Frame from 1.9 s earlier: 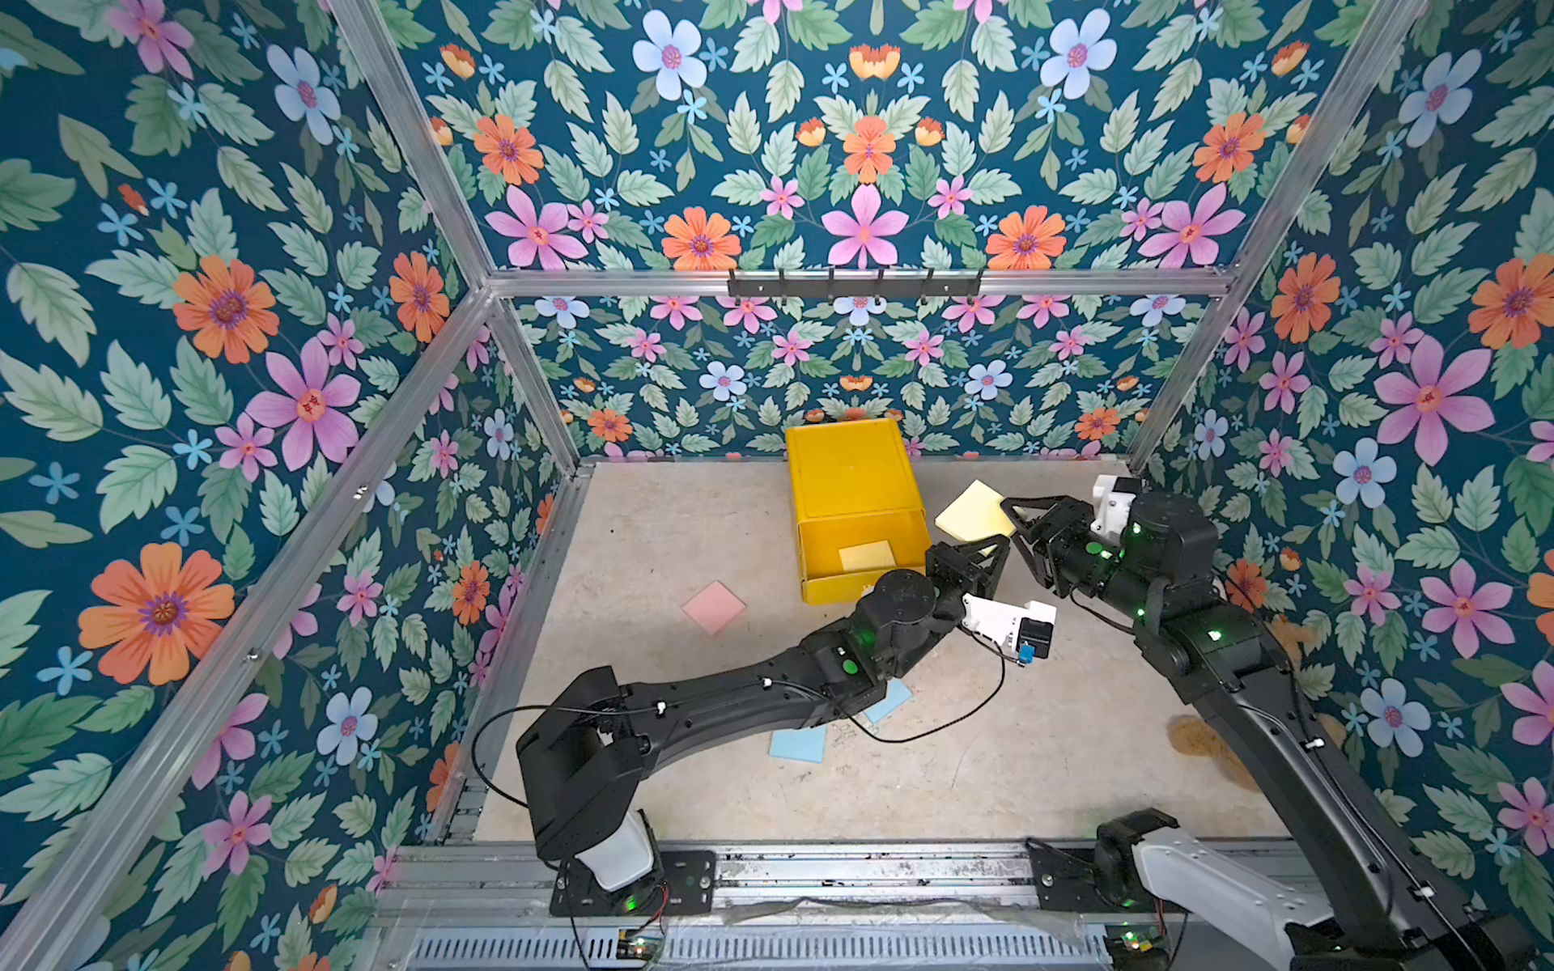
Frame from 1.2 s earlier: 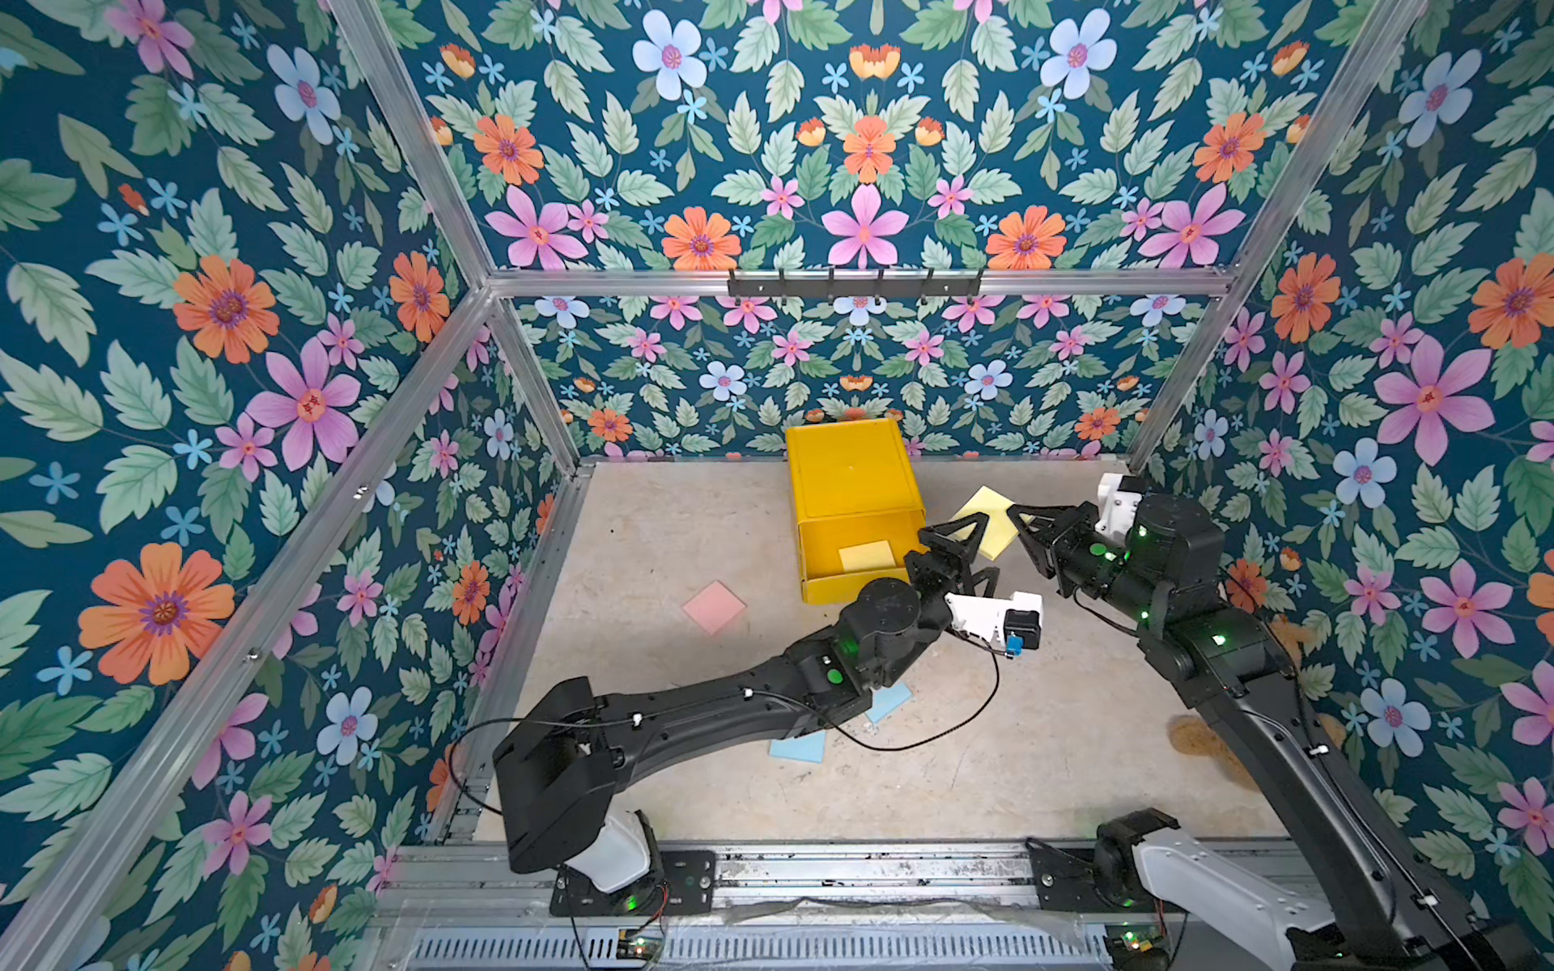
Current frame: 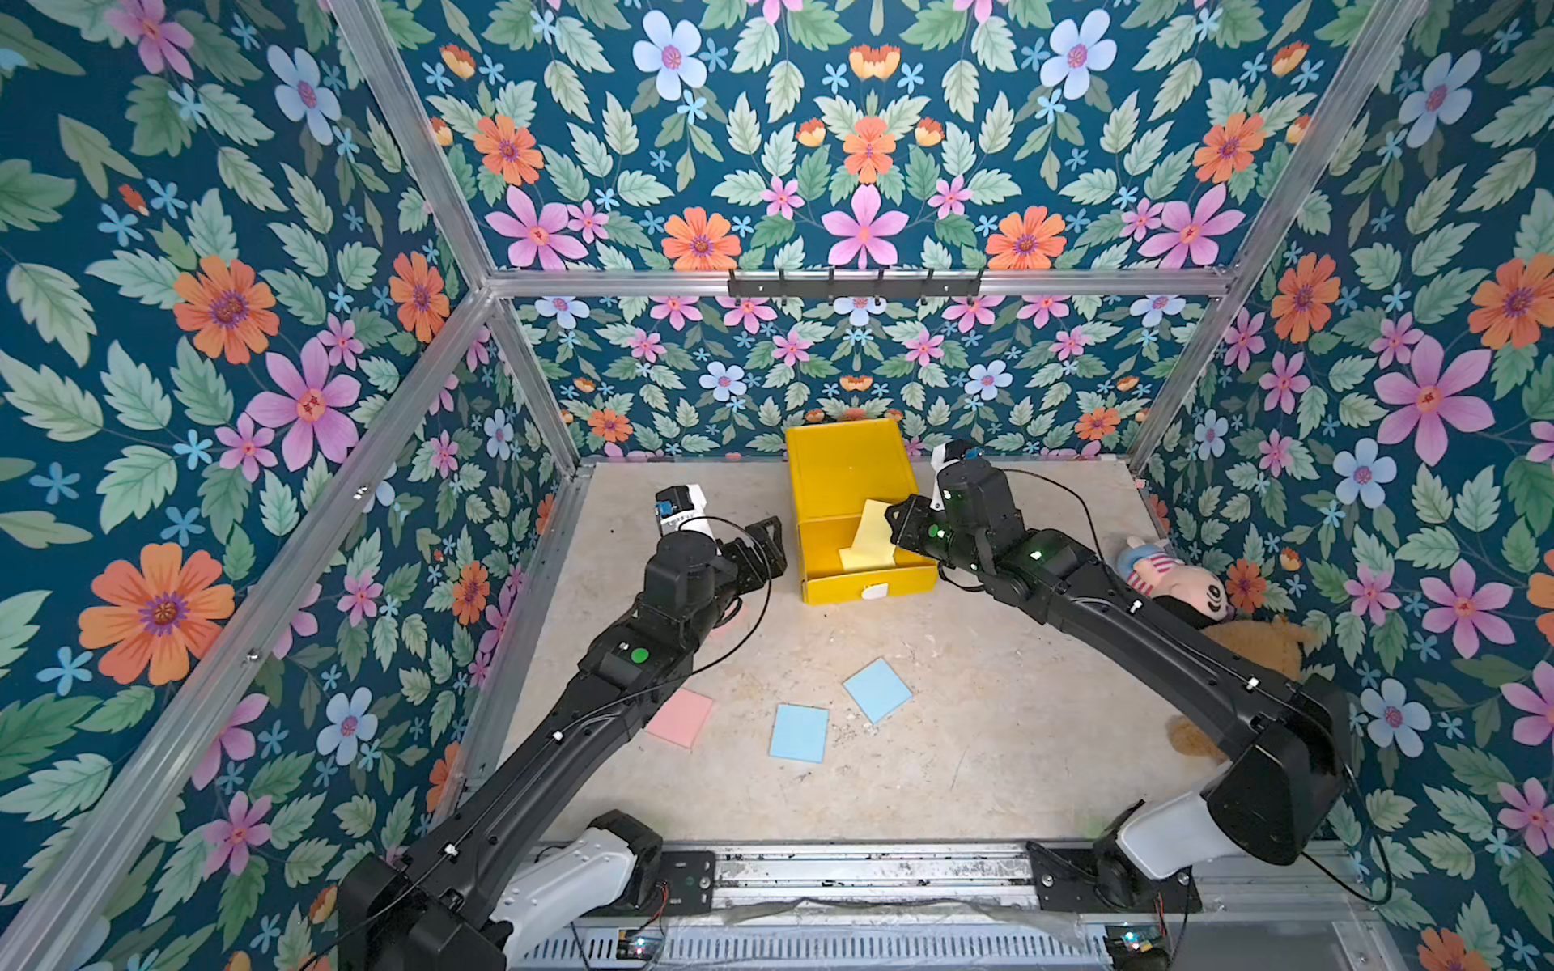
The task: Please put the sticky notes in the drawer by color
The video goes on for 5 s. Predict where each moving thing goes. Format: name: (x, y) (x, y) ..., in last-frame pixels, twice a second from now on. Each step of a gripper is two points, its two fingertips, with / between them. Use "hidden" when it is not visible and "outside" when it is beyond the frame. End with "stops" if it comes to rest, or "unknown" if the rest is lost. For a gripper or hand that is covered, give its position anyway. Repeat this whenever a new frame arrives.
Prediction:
right gripper: (886, 510)/(891, 522) (873, 508)/(880, 526) (871, 507)/(878, 527) (858, 509)/(869, 528) (852, 515)/(863, 531) (854, 519)/(864, 533) (859, 516)/(870, 533) (852, 510)/(864, 524) (841, 510)/(864, 525) (852, 515)/(885, 544) (887, 550)/(912, 592)

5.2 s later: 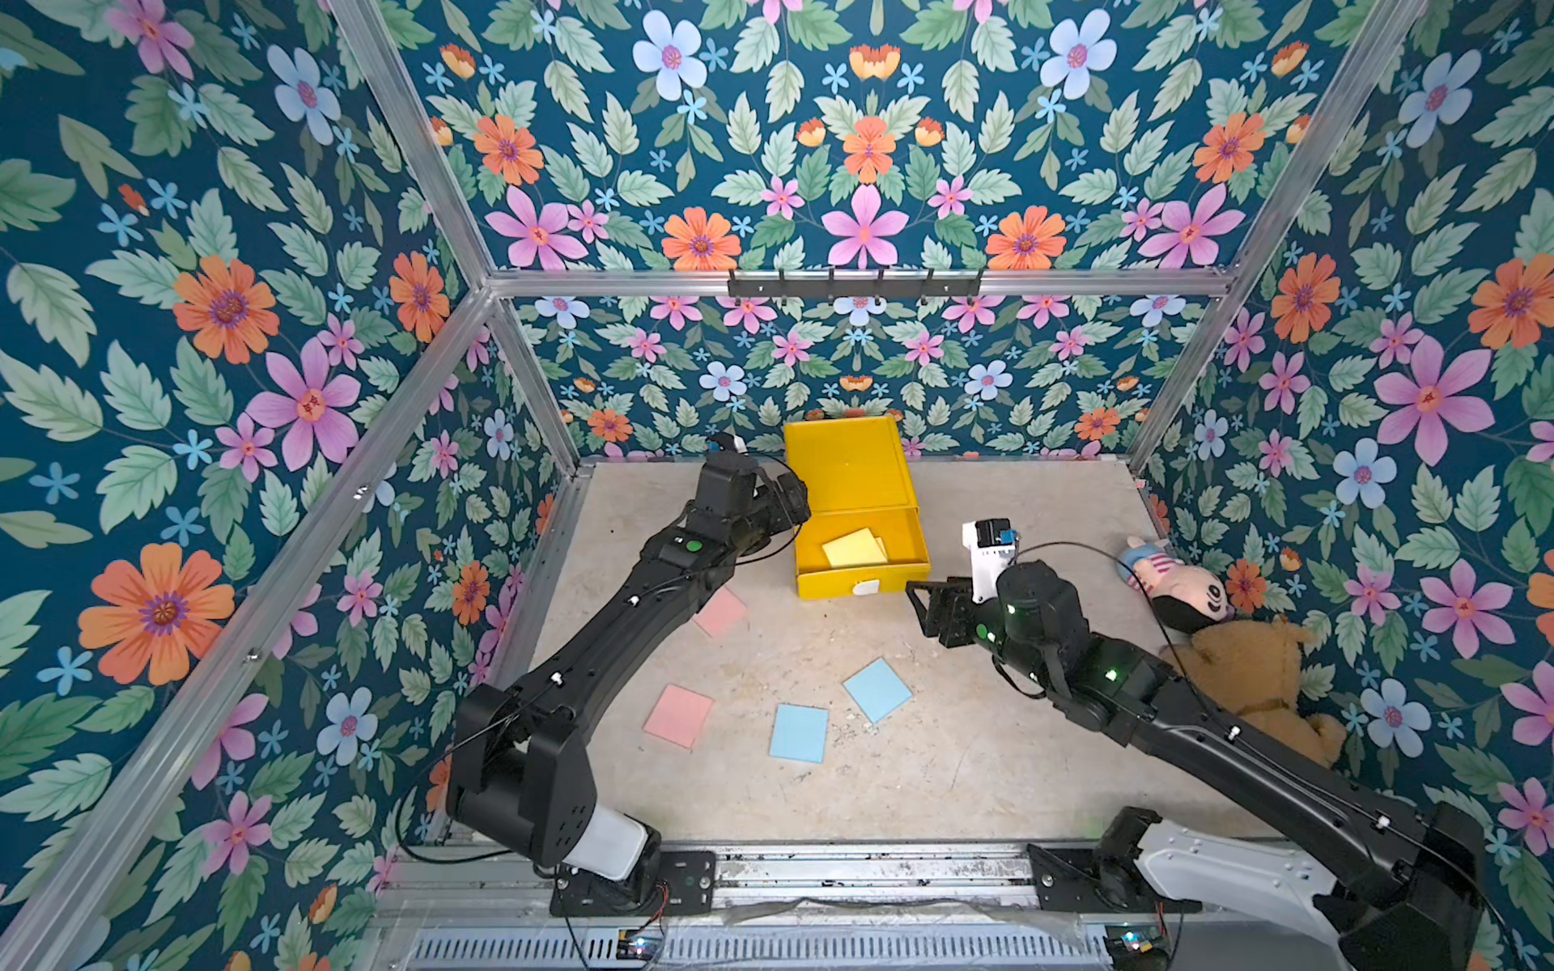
yellow drawer with white tab: (862, 553) (862, 553) (858, 532) (851, 503) (846, 498) (849, 498) (846, 496) stops
right gripper: (908, 585)/(925, 631) (891, 581)/(904, 623) (879, 555)/(886, 597) (868, 521)/(874, 565) (853, 514)/(861, 559) (847, 545)/(854, 586) (844, 543)/(852, 584) (844, 540)/(851, 584) (850, 543)/(860, 587) (858, 538)/(866, 575) (850, 529)/(862, 566)

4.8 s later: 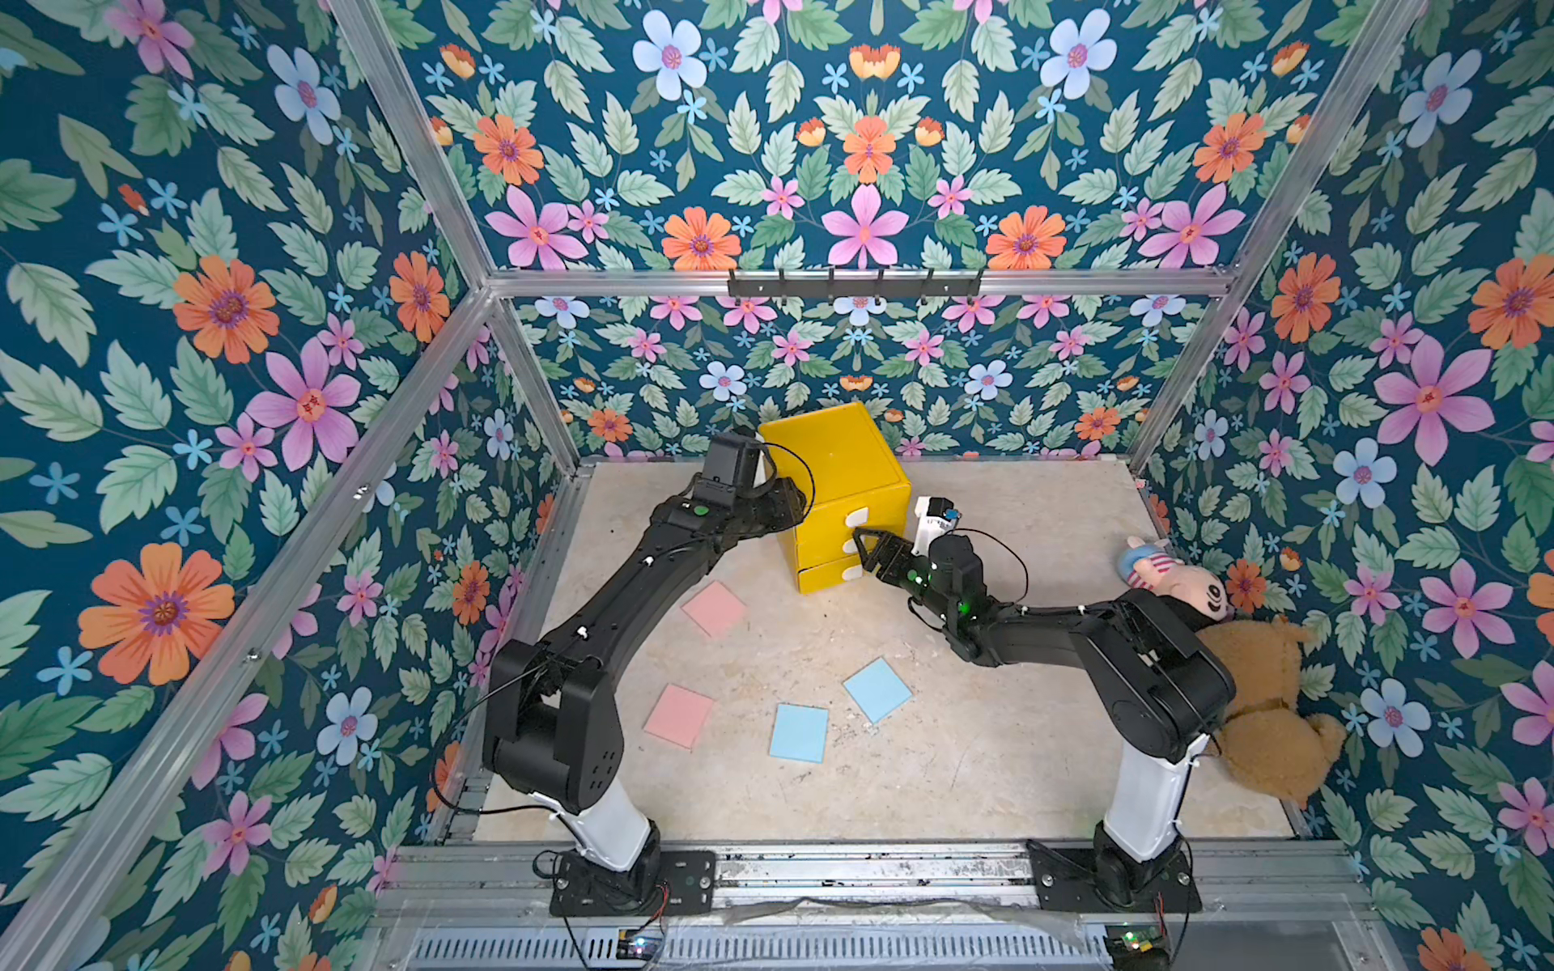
right gripper: (855, 529)/(864, 568) (845, 529)/(860, 563) (847, 531)/(860, 563) (846, 529)/(860, 561) (844, 527)/(860, 558) (841, 528)/(860, 560) (840, 528)/(860, 561) (838, 525)/(857, 556) (838, 522)/(845, 534) (847, 533)/(853, 543) (858, 546)/(863, 557)

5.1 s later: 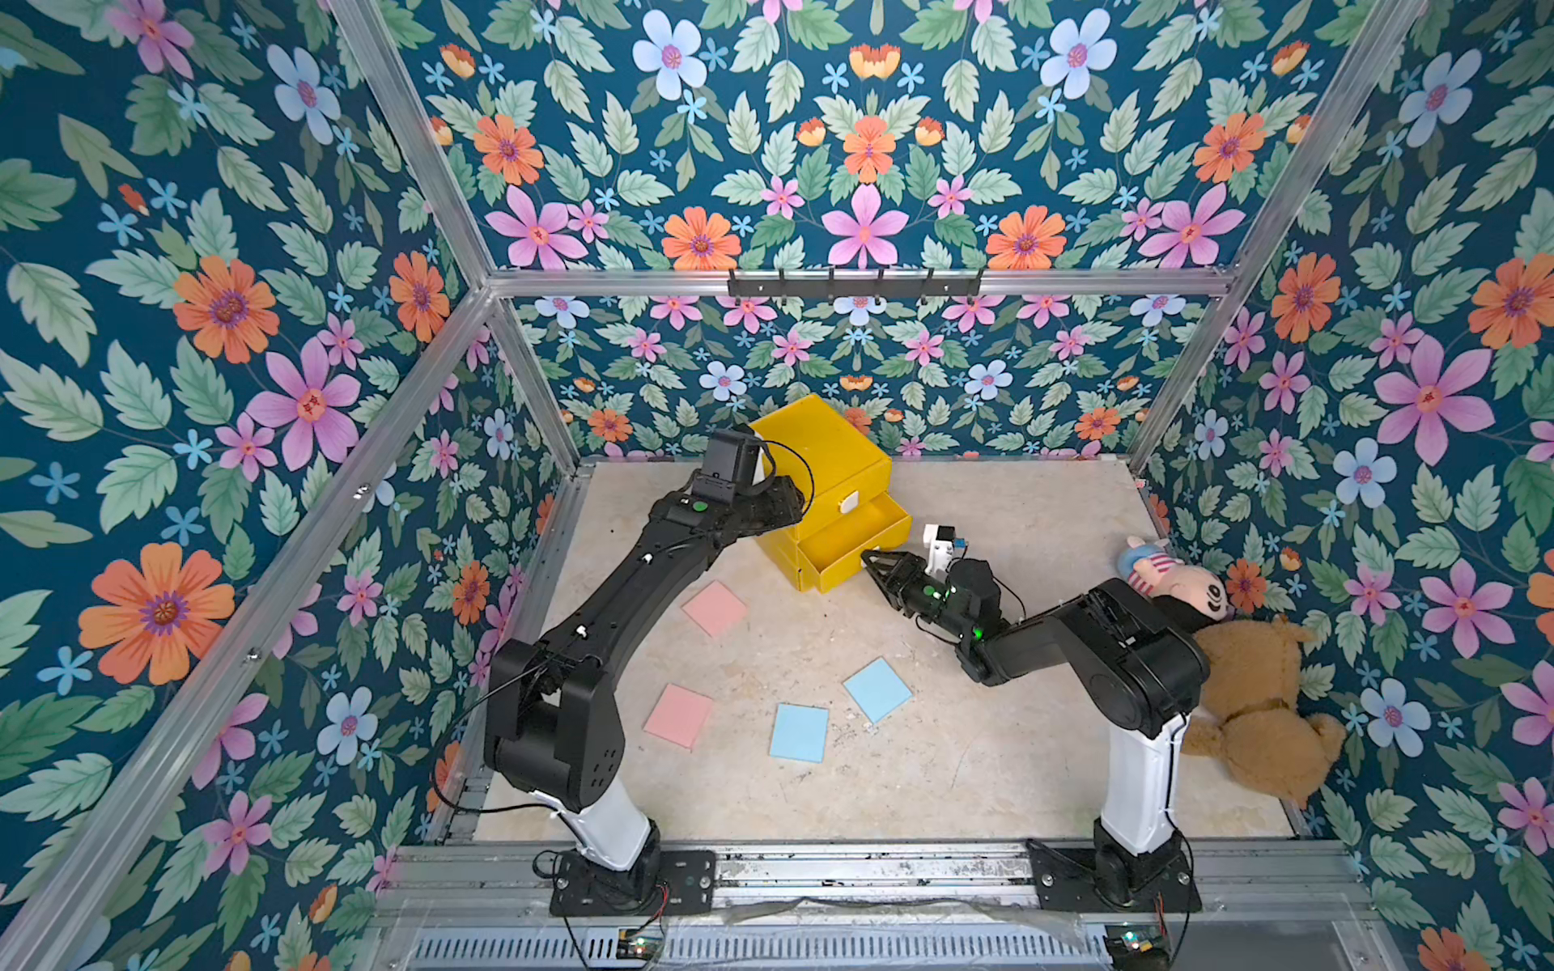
blue sticky note pad: (877, 689) (877, 689) (877, 689) (876, 689) (874, 689) (878, 682) (885, 645) (886, 634) (885, 626) (884, 616) (903, 600)
left gripper: (794, 481)/(801, 515) (794, 481)/(801, 515) (792, 485)/(797, 523) (784, 527)/(789, 566) (776, 575)/(781, 614) (784, 587)/(789, 624) (851, 620)/(844, 643) (882, 617)/(875, 631) (879, 609)/(873, 620) (870, 602)/(865, 612) (883, 589)/(878, 598)
right gripper: (862, 551)/(867, 563) (879, 560)/(895, 587) (873, 639)/(890, 682) (867, 675)/(884, 718) (861, 703)/(878, 743) (865, 703)/(882, 744) (867, 670)/(888, 716) (867, 659)/(891, 707) (879, 646)/(906, 697) (895, 632)/(925, 685) (924, 615)/(934, 649)

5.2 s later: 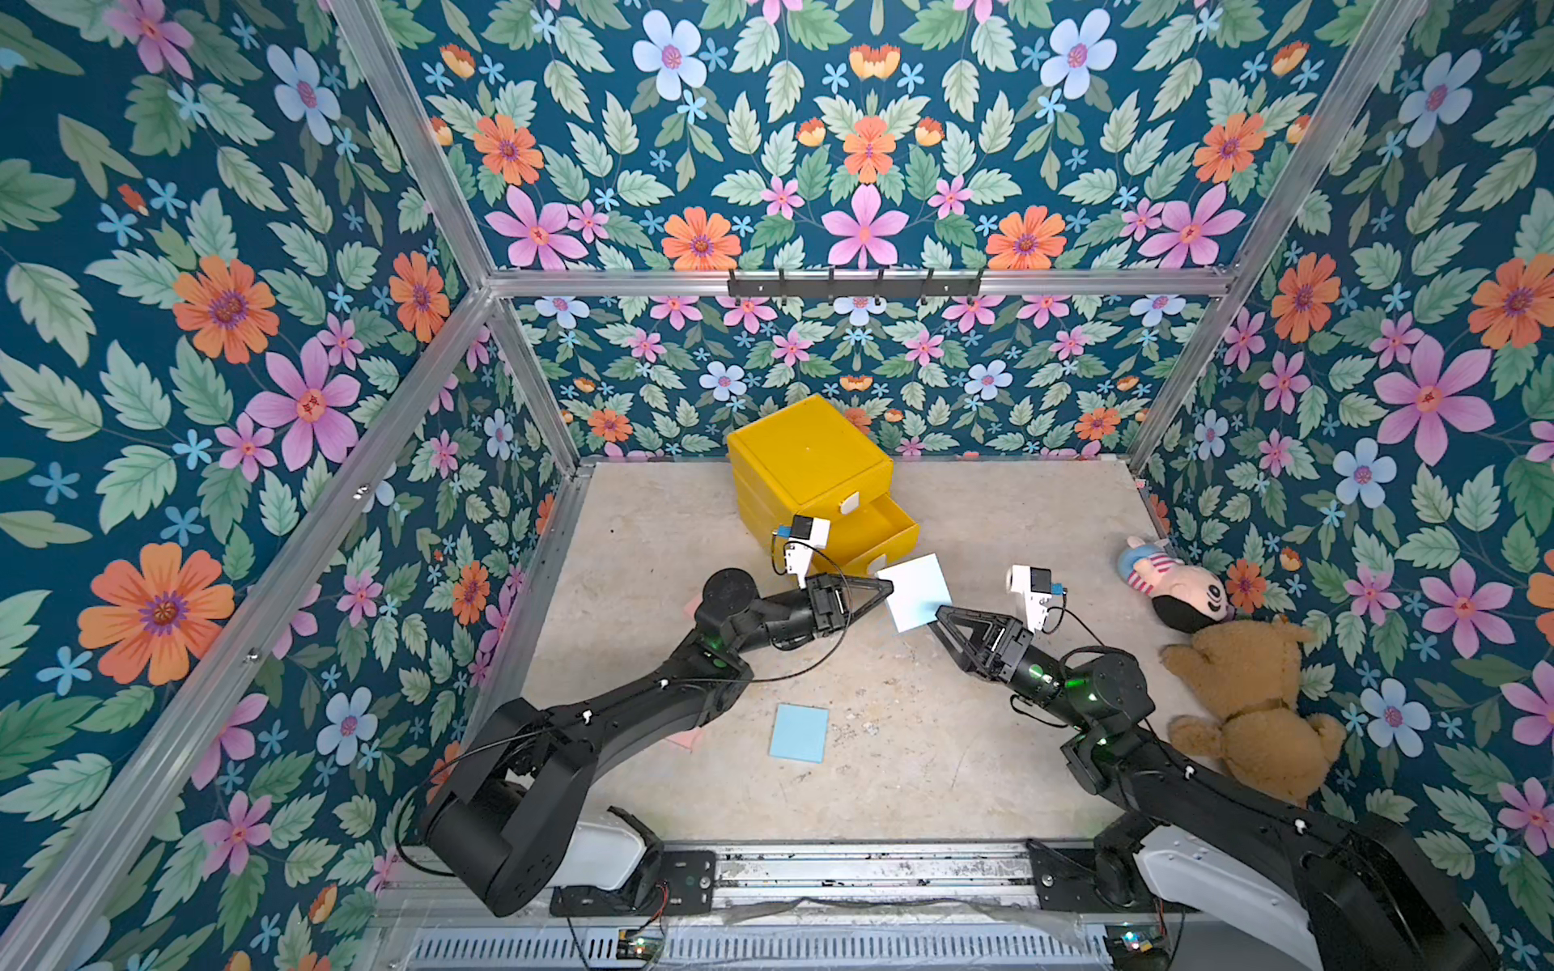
blue sticky note pad: (915, 592) (922, 594) (924, 573) (908, 543) (872, 521) (861, 519) (864, 519) (852, 519) stops
left gripper: (894, 583)/(889, 590) (899, 583)/(894, 592) (883, 577)/(870, 602) (852, 575)/(836, 618) (820, 585)/(813, 633) (814, 588)/(809, 636) (818, 589)/(811, 638) (816, 587)/(809, 638) (800, 596)/(796, 643) (769, 612)/(773, 652) (744, 625)/(753, 661)
right gripper: (940, 607)/(935, 629) (943, 603)/(945, 618) (940, 580)/(943, 591) (920, 548)/(923, 558) (882, 522)/(886, 532) (870, 521)/(878, 531) (871, 515)/(879, 525) (862, 498)/(877, 520) (860, 558)/(891, 601) (834, 698)/(872, 741) (801, 693)/(806, 747)

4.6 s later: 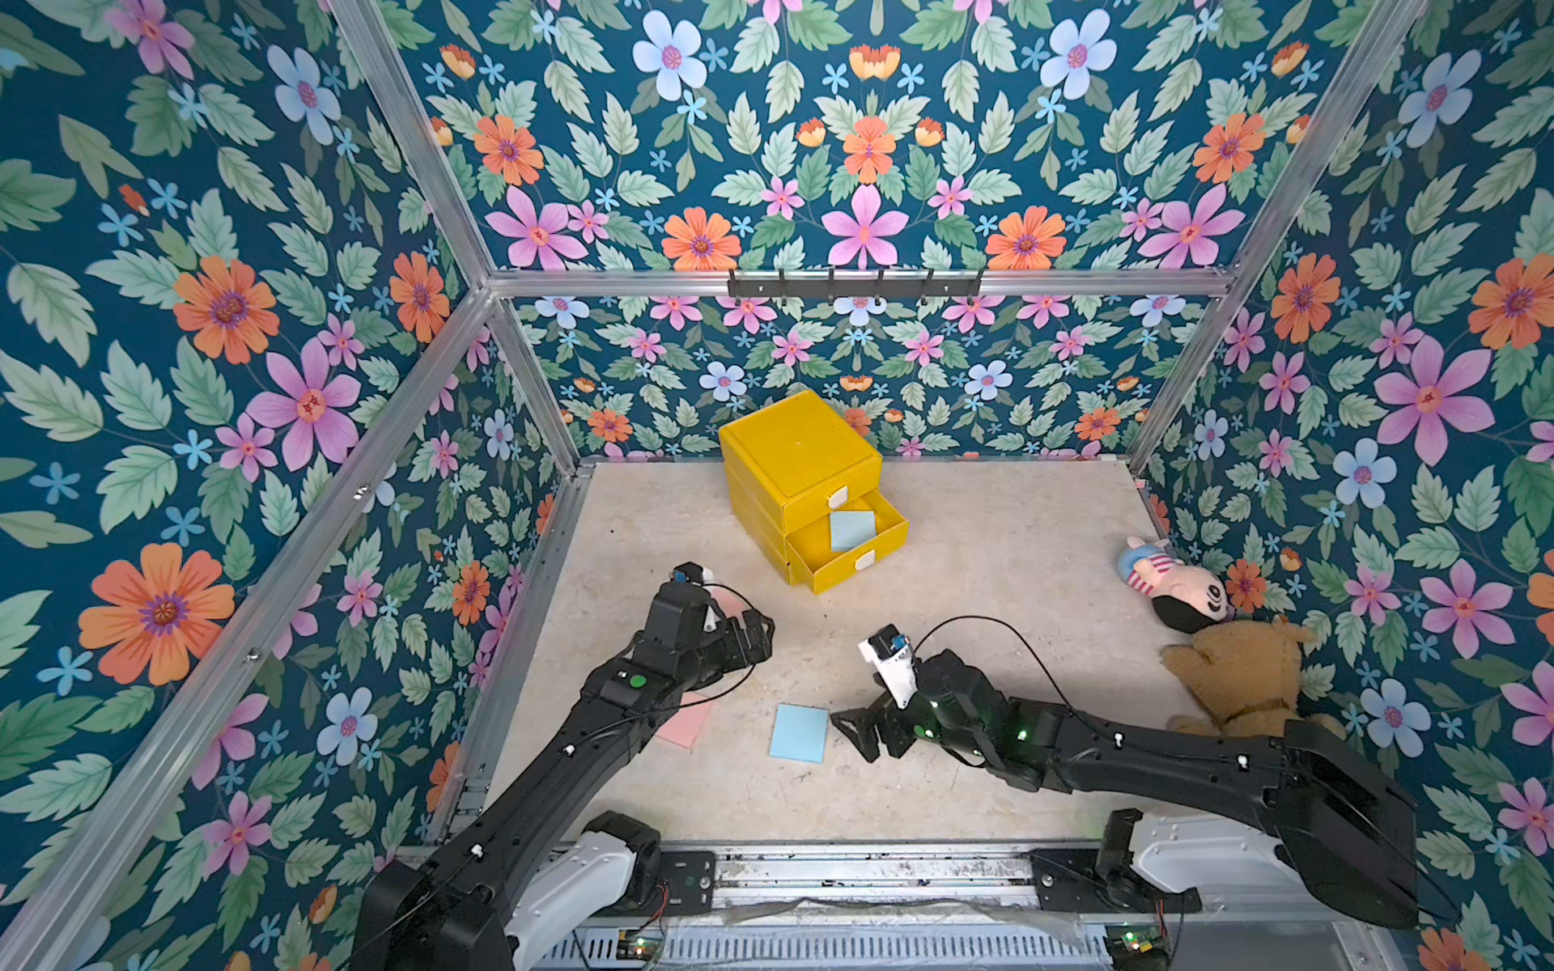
blue sticky note pad: (799, 731) (799, 731) (796, 731) (801, 721) (815, 700) (821, 676) (824, 666) (830, 651) (836, 630) (869, 612) (884, 609)
left gripper: (765, 614)/(770, 653) (741, 626)/(750, 663) (733, 626)/(741, 665) (746, 646)/(740, 681) (771, 673)/(743, 705) (803, 660)/(777, 694) (825, 655)/(803, 681) (822, 648)/(816, 658) (826, 625)/(821, 634) (857, 604)/(855, 612) (869, 600)/(867, 609)
right gripper: (830, 716)/(869, 760) (796, 689)/(796, 745) (782, 699)/(789, 762) (789, 691)/(793, 749) (807, 670)/(804, 727) (822, 645)/(802, 702) (830, 635)/(802, 691) (847, 623)/(816, 677) (870, 608)/(846, 651) (904, 604)/(902, 617) (909, 610)/(907, 621)

